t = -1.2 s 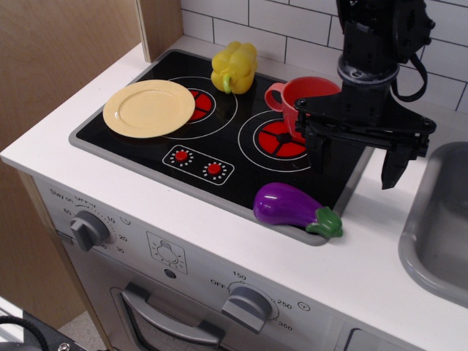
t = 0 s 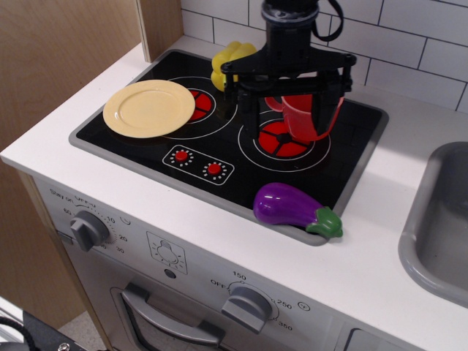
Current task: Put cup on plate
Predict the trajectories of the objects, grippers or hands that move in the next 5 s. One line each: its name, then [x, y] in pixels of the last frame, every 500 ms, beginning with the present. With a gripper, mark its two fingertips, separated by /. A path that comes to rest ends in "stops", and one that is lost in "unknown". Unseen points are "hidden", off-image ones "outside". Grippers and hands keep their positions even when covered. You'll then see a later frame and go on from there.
red cup: [309, 108] [309, 108] [309, 108] [309, 108] [311, 109] [314, 111] [316, 116] [309, 116] [267, 98] [230, 90] [197, 89]
black gripper: [251, 139]/[321, 135] [236, 126]/[298, 112] [238, 107]/[290, 86] [243, 100]/[288, 76] [251, 107]/[289, 82] [268, 109]/[287, 95] [275, 111]/[287, 102] [270, 110]/[279, 103] [230, 92]/[239, 87] [197, 82]/[205, 78] [166, 80]/[176, 76]

